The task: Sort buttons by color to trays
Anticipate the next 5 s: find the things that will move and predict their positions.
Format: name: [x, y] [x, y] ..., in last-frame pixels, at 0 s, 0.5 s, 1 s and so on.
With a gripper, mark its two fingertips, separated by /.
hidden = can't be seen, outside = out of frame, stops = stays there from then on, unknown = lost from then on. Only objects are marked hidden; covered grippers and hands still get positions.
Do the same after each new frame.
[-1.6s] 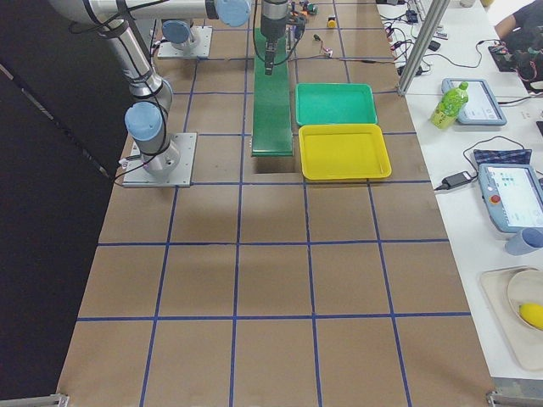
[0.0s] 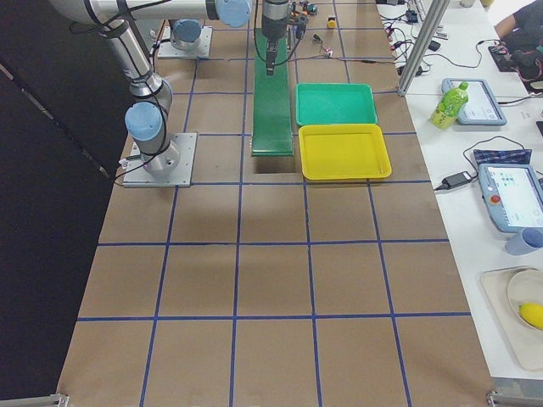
robot's left gripper: outside outside/[300, 8] [300, 8]/[302, 17] [299, 14]/[301, 22] [299, 20]/[300, 24] [305, 17]/[303, 21] [289, 20]/[283, 23] [277, 29]/[269, 31] [274, 37]/[265, 38] [284, 29]/[268, 33] [308, 8]/[291, 12]

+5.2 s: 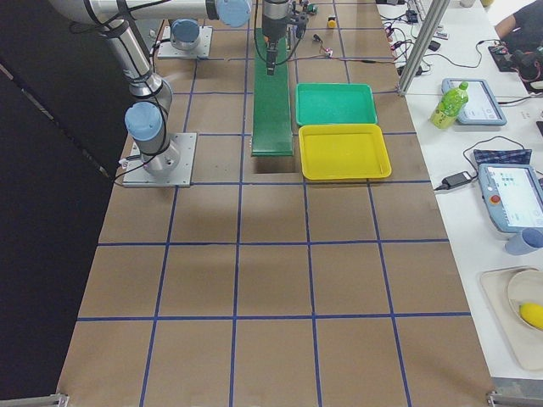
orange cylinder: hidden hidden hidden hidden hidden [270, 51] [271, 54] [271, 56] [271, 59] [271, 62] [271, 65]
yellow push button: [331, 22] [331, 22] [331, 22] [329, 22] [328, 21] [325, 19] [320, 14] hidden hidden hidden hidden
robot's left gripper: [317, 3]/[300, 6] [333, 9]/[316, 10] [342, 15]/[325, 17] [339, 22]/[324, 23] [337, 23]/[323, 24] [333, 22]/[325, 23] [320, 19]/[312, 19] [294, 24]/[286, 25] [282, 34]/[274, 35] [284, 34]/[269, 37] [294, 12]/[277, 16]

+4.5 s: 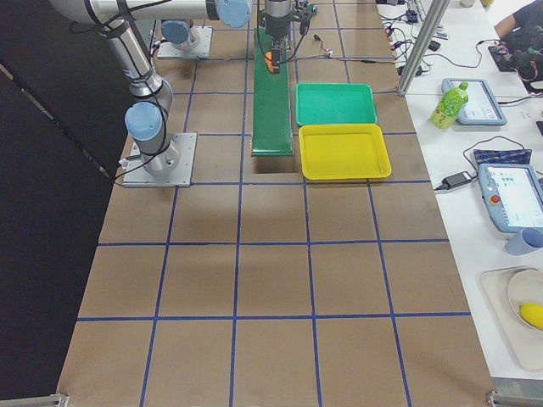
orange cylinder: [271, 62] [271, 65] [271, 67] [271, 70] [271, 72] [271, 75] [271, 77] [271, 80] [272, 83] [272, 87] [272, 90]
robot's left gripper: [284, 33]/[269, 36] [294, 11]/[278, 15] [296, 4]/[280, 5] [294, 7]/[278, 7] [296, 13]/[280, 13] [295, 17]/[280, 17] [291, 16]/[284, 16] [291, 10]/[283, 11] [284, 25]/[275, 26] [278, 38]/[267, 39] [288, 28]/[271, 31]

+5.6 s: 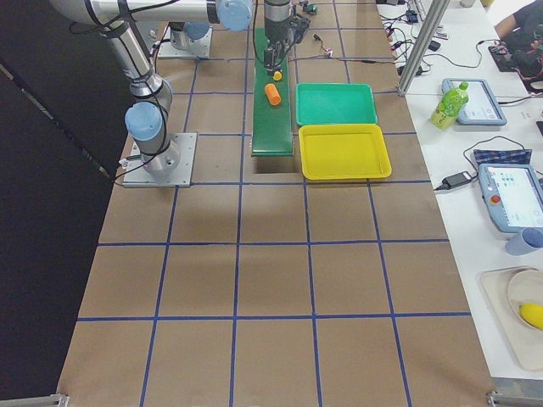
orange cylinder: [272, 94] [272, 97] [272, 100] [272, 104] [272, 107] [272, 110] [273, 113] [273, 116] [273, 119] [273, 122] [273, 125]
yellow push button: [277, 73] [277, 75] [277, 78] [277, 81] [277, 84] [277, 86] [277, 89] [277, 92] [277, 95] [277, 98] [277, 100]
robot's left gripper: outside outside/[284, 3] [283, 7]/[280, 14] [282, 5]/[280, 9] [286, 10]/[282, 14] [281, 28]/[273, 31] [276, 37]/[267, 38] [275, 39]/[264, 40] [286, 26]/[269, 29] outside/[285, 5] outside
robot's right gripper: [281, 61]/[270, 76] [286, 74]/[265, 83] [286, 75]/[264, 84] [285, 76]/[264, 84] [285, 76]/[264, 84] [285, 76]/[264, 84] [285, 76]/[264, 84] [285, 76]/[264, 84] [285, 75]/[264, 84] [287, 74]/[266, 82] [291, 83]/[270, 90]

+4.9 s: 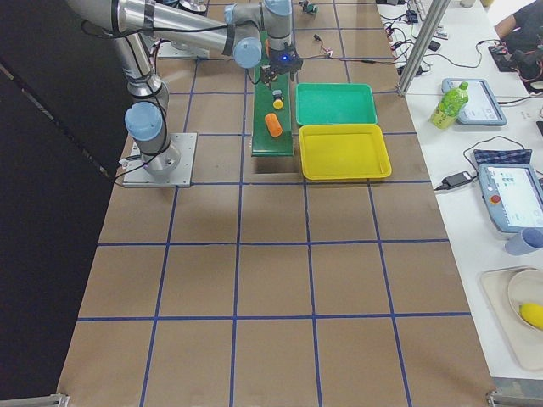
orange cylinder: [273, 125] [274, 127] [275, 130] [275, 133] [276, 135] [276, 138] [277, 141] [277, 144] [277, 148] [281, 158] [289, 173]
yellow push button: [277, 100] [277, 103] [277, 105] [281, 106] [289, 104] [297, 102] [313, 114] [329, 133] [330, 146] [330, 152] [330, 152]
yellow push button: hidden hidden hidden hidden hidden [272, 85] hidden hidden hidden hidden [272, 97]
orange cylinder: [270, 46] hidden hidden hidden hidden hidden hidden [271, 61] [271, 63] [271, 66] [271, 69]
green push button: [305, 5] [305, 5] [305, 5] [301, 7] [292, 13] [284, 18] [276, 28] [269, 39] [269, 42] hidden hidden
robot's left gripper: outside outside/[302, 4] [309, 4]/[300, 10] [307, 6]/[303, 9] [303, 2]/[300, 5] [286, 16]/[284, 20] [270, 32]/[270, 37] [267, 37]/[268, 42] [281, 17]/[283, 28] outside/[302, 6] outside/[314, 2]
robot's right gripper: [291, 82]/[270, 89] [289, 93]/[269, 100] [288, 100]/[268, 106] [287, 104]/[268, 109] [282, 109]/[272, 111] [295, 101]/[286, 104] [326, 115]/[318, 119] [333, 137]/[326, 141] [338, 131]/[323, 143] [331, 113]/[314, 125] [311, 88]/[292, 98]

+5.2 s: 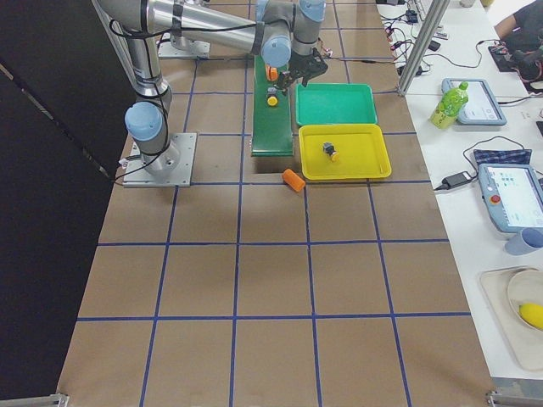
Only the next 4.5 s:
yellow push button: [272, 97] [272, 100] [272, 103] [272, 106] [273, 108] [273, 111] [274, 114] [294, 122] [319, 131] [339, 138]
orange cylinder: [271, 71] hidden hidden hidden hidden hidden hidden hidden hidden [271, 95]
green push button: hidden hidden hidden [305, 5] [295, 14] [284, 24] [272, 34] [270, 39] [270, 43] [271, 46]
robot's left gripper: outside/[317, 6] [314, 6]/[313, 15] [309, 10]/[307, 16] [305, 9]/[304, 12] [294, 8]/[294, 11] [277, 24]/[278, 29] [269, 38]/[270, 42] [273, 31]/[275, 40] outside/[289, 10] outside
robot's right gripper: [301, 88]/[282, 95] [293, 93]/[274, 99] [292, 96]/[273, 102] [290, 97]/[271, 103] [285, 100]/[266, 105] [280, 108]/[260, 111] [274, 113]/[264, 115] [290, 110]/[280, 113] [327, 112]/[319, 117] [340, 141]/[332, 147]

